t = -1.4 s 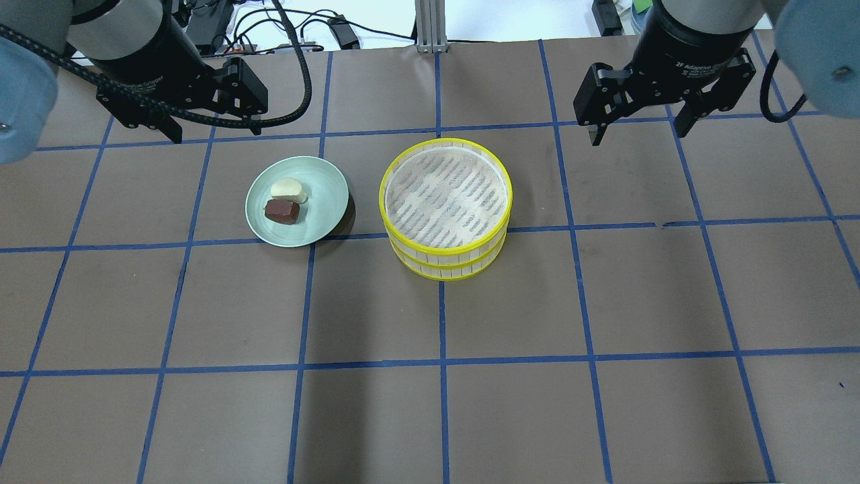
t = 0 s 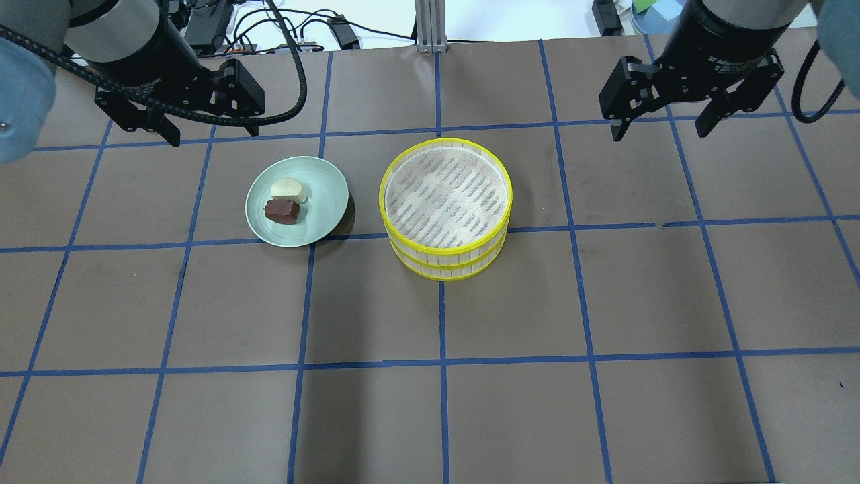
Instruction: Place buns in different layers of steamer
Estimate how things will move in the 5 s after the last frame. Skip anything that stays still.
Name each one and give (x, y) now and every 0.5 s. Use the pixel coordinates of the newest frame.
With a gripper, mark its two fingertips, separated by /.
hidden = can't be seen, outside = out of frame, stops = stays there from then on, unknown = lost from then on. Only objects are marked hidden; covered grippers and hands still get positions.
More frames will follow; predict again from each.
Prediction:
yellow-rimmed steamer tier: (445, 202) (445, 202) (445, 202) (445, 202) (445, 202) (449, 200) (487, 196) (572, 192) (646, 189) stops
white bun: (288, 191) (288, 191) (288, 191) (288, 191) (288, 191) (288, 191) (288, 191) (288, 191) (287, 188) (286, 168) (300, 149)
robot's left gripper: (182, 141)/(253, 131) (180, 141)/(250, 132) (185, 125)/(247, 117) (222, 124)/(274, 119) (247, 141)/(293, 140) (263, 170)/(306, 171) (264, 177)/(306, 180) (267, 184)/(307, 186) (282, 188)/(304, 189) (287, 169)/(294, 169) (308, 142)/(314, 141)
robot's right gripper: (617, 133)/(694, 130) (612, 132)/(688, 129) (518, 147)/(580, 143) (470, 180)/(522, 176) (475, 190)/(518, 186) (500, 191)/(510, 190) (544, 179)/(549, 179) (664, 164)/(670, 163) (728, 162)/(734, 160) stops

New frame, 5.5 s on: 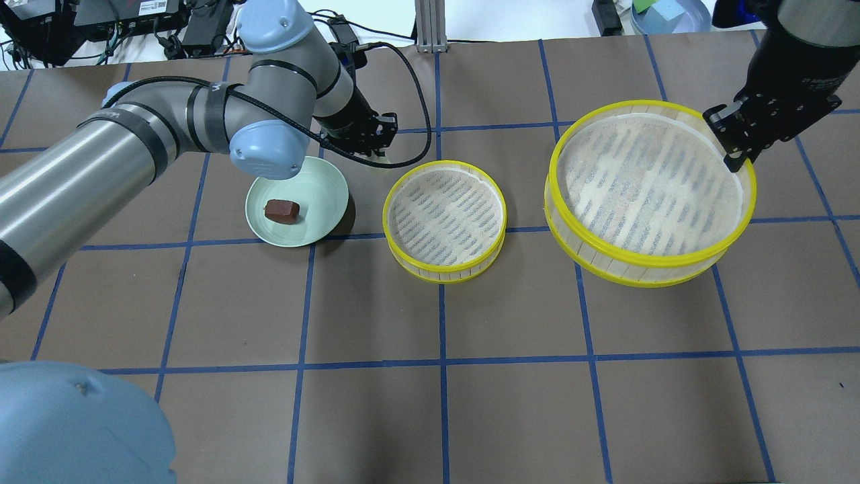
yellow-rimmed steamer tier: (650, 194) (650, 194) (649, 194) (624, 191) (561, 180) (452, 185) (446, 190) (445, 195) (445, 200) stops
brown bun: (281, 211) (281, 211) (281, 211) (281, 211) (281, 211) (281, 211) (281, 211) (281, 211) (281, 211) (284, 202) (285, 184)
robot's left gripper: (374, 157)/(380, 155) (425, 193)/(432, 191) (415, 198)/(450, 190) (350, 173)/(398, 169) (263, 160)/(311, 159) (260, 200)/(306, 200) (263, 211)/(308, 211) (263, 204)/(306, 205) (266, 206)/(307, 206) (282, 203)/(294, 204) (283, 181)/(293, 181)
robot's right gripper: (731, 165)/(737, 164) (731, 165)/(737, 163) (730, 165)/(737, 164) (711, 166)/(717, 165) (592, 157)/(598, 156) (511, 174)/(515, 173) (509, 180)/(513, 179) (510, 182)/(515, 181) (509, 187)/(513, 187) (509, 191)/(513, 191) (496, 194)/(523, 191)

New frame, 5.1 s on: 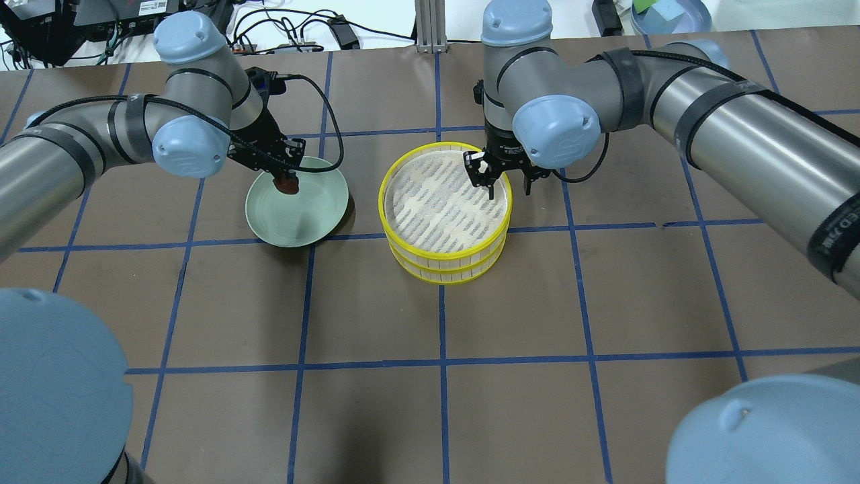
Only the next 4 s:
brown bun: (285, 182) (317, 161) (379, 163) (441, 173) (468, 176) stops
robot's left gripper: (283, 178)/(293, 178) (305, 154)/(313, 153) (389, 158)/(397, 155) (424, 172)/(441, 164) (360, 160)/(412, 144) (275, 135)/(334, 128) (215, 133)/(284, 132) (220, 134)/(291, 130) (160, 124)/(234, 124)
robot's right gripper: (494, 192)/(525, 188) (491, 149)/(549, 145) (533, 119)/(603, 118) (546, 136)/(618, 129) (549, 157)/(620, 151) (566, 148)/(639, 144) stops

